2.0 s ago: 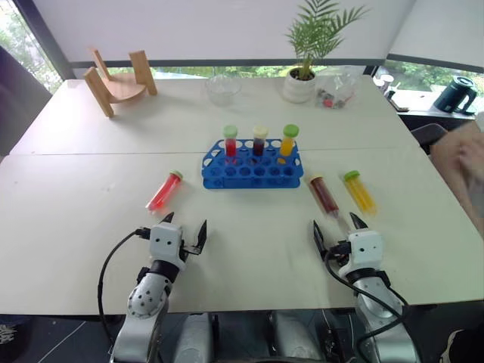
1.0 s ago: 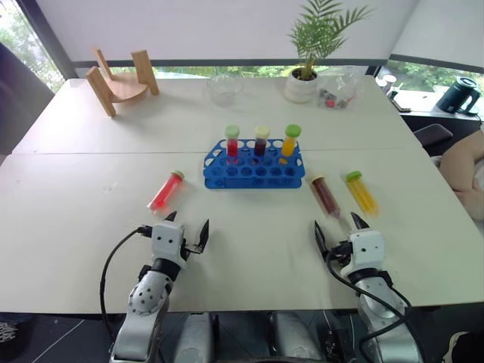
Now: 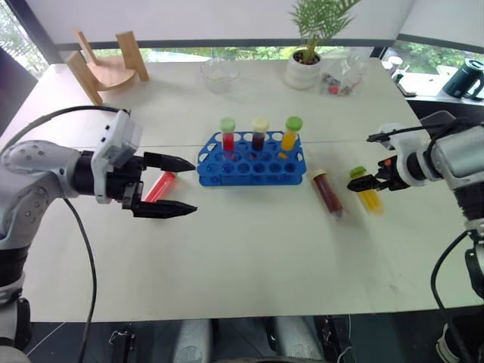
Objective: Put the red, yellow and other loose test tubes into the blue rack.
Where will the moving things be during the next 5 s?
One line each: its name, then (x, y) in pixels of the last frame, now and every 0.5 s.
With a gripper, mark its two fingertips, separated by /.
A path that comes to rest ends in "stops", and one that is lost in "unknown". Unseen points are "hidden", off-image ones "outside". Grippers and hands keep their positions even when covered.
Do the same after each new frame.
yellow test tube with green cap: (367, 190) (362, 186) (342, 143) (297, 129) (286, 141) (279, 147) (281, 157) (281, 157) (278, 157) (283, 157) (284, 157)
dark red test tube with cream cap: (328, 194) (323, 191) (319, 191) (318, 188) (317, 188) (314, 188) (318, 188) (318, 188) (315, 188) (315, 195) (242, 150)
left gripper: (196, 168)/(198, 209) (194, 166)/(199, 207) (180, 160)/(189, 197) (182, 154)/(194, 190) (185, 150)/(198, 188) (185, 149)/(199, 186) (191, 148)/(205, 186) (197, 154)/(209, 193) (195, 160)/(208, 199) (191, 155)/(206, 193) (178, 146)/(194, 181)
right gripper: (347, 187)/(365, 175) (347, 184)/(358, 173) (326, 139)/(339, 129) (287, 120)/(307, 116) (277, 133)/(295, 129) (270, 141)/(287, 136) (284, 168)/(307, 144) (306, 198)/(321, 185) (300, 188)/(313, 176) (299, 194)/(309, 182) (229, 143)/(250, 135)

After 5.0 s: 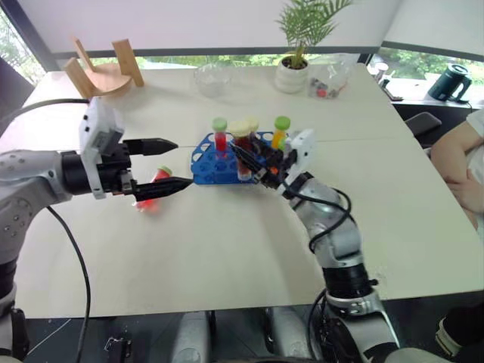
dark red test tube with cream cap: (242, 150) (245, 148) (245, 147) (246, 154) (248, 156) (251, 158) (252, 159) (254, 159) (255, 159) stops
red test tube with green cap: (154, 188) (150, 189) (147, 190) (147, 190) (150, 189) (152, 189) (153, 188) (164, 164) (192, 132) (225, 141) (228, 145)
left gripper: (178, 146)/(194, 181) (180, 143)/(195, 179) (182, 141)/(197, 177) (180, 146)/(195, 178) (172, 160)/(185, 183) (164, 174)/(176, 189) (159, 177)/(170, 187) (169, 149)/(178, 156) (196, 116)/(205, 121) (220, 123)/(235, 129) (225, 129)/(240, 134)
right gripper: (229, 143)/(250, 135) (234, 139)/(253, 136) (235, 140)/(253, 136) (238, 157)/(253, 147) (246, 181)/(254, 155) (255, 205)/(255, 164) (261, 217)/(259, 169) (267, 215)/(267, 167) (270, 205)/(276, 160) (271, 202)/(282, 157) (271, 200)/(284, 156)

